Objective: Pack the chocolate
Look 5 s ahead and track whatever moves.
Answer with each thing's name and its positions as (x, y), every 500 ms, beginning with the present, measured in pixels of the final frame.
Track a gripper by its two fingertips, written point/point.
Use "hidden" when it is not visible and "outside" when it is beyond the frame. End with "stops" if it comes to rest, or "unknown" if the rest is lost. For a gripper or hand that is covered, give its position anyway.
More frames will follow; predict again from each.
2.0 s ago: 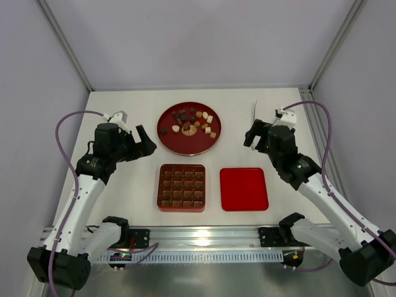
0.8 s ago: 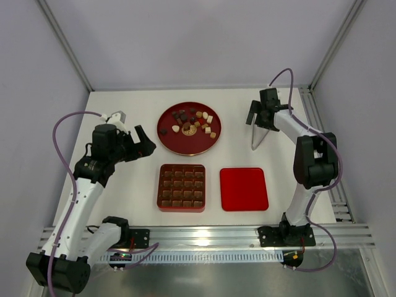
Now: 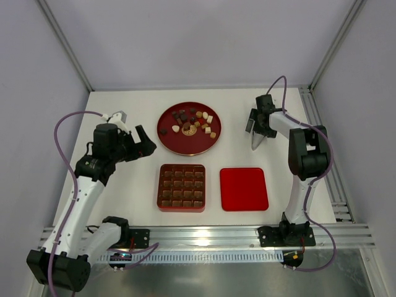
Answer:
metal tongs: (262, 125) (262, 125) (260, 125) (257, 118) (253, 116) (241, 119) (225, 128) (216, 137) (214, 139) stops
robot's right gripper: (251, 132)/(267, 137) (251, 133)/(266, 137) (254, 133)/(263, 135) (251, 126)/(260, 127) (248, 126)/(257, 128) (239, 125)/(248, 125) (222, 135)/(231, 134) (216, 143)/(224, 142) (213, 147)/(221, 146) stops

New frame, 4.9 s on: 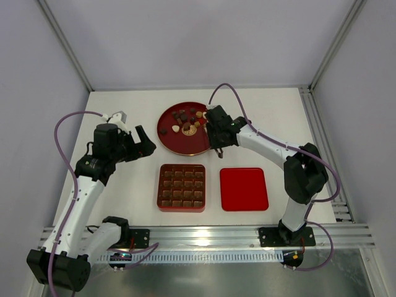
metal tongs: (213, 140) (212, 140) (209, 141) (203, 144) (195, 148) (190, 160) (188, 174) stops
white chocolate cube: (208, 130) (206, 131) (200, 132) (191, 134) (180, 137) (172, 149) (168, 164) stops
robot's right gripper: (212, 146)/(218, 145) (212, 145)/(217, 144) (209, 145)/(214, 144) (206, 144)/(211, 143) (200, 150)/(205, 148) (192, 171)/(197, 169) (191, 181)/(196, 178) (188, 182)/(193, 179) stops

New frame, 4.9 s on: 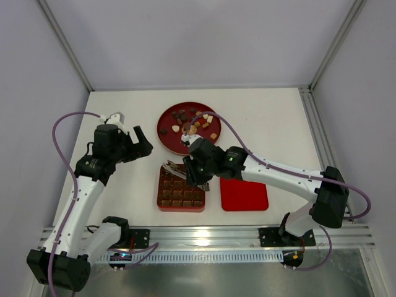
metal tongs: (185, 174) (185, 174) (185, 174) (185, 170) (208, 146) (216, 134) (219, 129) (219, 132) (218, 137) (217, 135) (214, 129)
robot's right gripper: (188, 182)/(193, 179) (187, 182)/(194, 179) (187, 182)/(194, 179) (187, 177)/(194, 174) (208, 151)/(215, 149) (221, 137)/(227, 136) (218, 135)/(225, 134) (217, 135)/(223, 134) (217, 147)/(223, 146) (216, 138)/(223, 137) (214, 134)/(221, 133)

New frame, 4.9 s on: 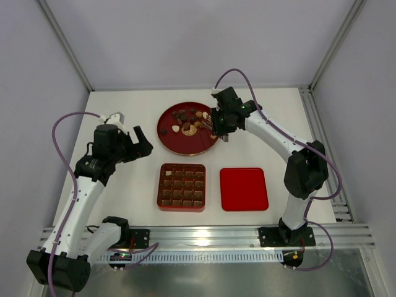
metal tongs: (215, 129) (213, 130) (213, 130) (212, 130) (212, 129) (215, 129) (212, 134) (204, 146) (199, 164) (198, 175) (198, 175)
oblong caramel chocolate: (203, 124) (203, 124) (203, 124) (203, 124) (203, 124) (205, 122) (200, 125) (189, 136) (182, 154) (180, 165) (180, 166)
robot's right gripper: (214, 134)/(221, 133) (213, 137)/(220, 135) (212, 135)/(219, 134) (212, 136)/(218, 135) (213, 136)/(218, 134) (214, 134)/(219, 133) (212, 139)/(217, 138) (205, 150)/(210, 148) (202, 173)/(208, 170) (200, 181)/(206, 178) (200, 182)/(205, 179)

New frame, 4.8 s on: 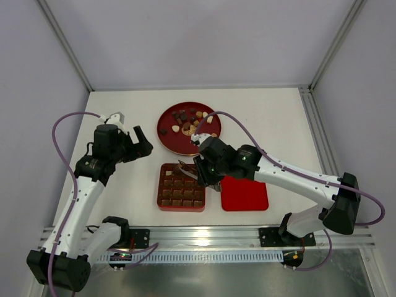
metal tongs: (198, 175) (198, 176) (198, 176) (199, 175) (202, 153) (206, 130) (208, 123) (208, 126) stops
robot's right gripper: (200, 182)/(205, 179) (199, 183)/(205, 180) (199, 183)/(205, 179) (199, 182)/(206, 179) (207, 146)/(214, 144) (208, 127)/(215, 125) (206, 127)/(213, 126) (207, 132)/(213, 131) stops

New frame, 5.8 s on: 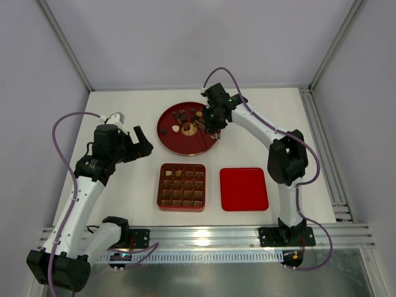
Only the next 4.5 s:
metal tongs: (207, 126) (208, 127) (207, 129) (207, 133) (205, 142) (204, 156) (210, 166) (215, 153) (215, 146) (214, 146)
square caramel chocolate: (197, 121) (197, 122) (195, 123) (193, 126) (188, 133) (189, 144) (197, 147) (201, 144) stops
robot's right gripper: (207, 133)/(212, 131) (207, 131)/(212, 130) (207, 131)/(212, 130) (207, 137)/(212, 136) (206, 148)/(211, 146) (207, 163)/(212, 160) (211, 174)/(215, 171) (217, 151)/(224, 149) (214, 149)/(223, 147) (213, 149)/(221, 146)

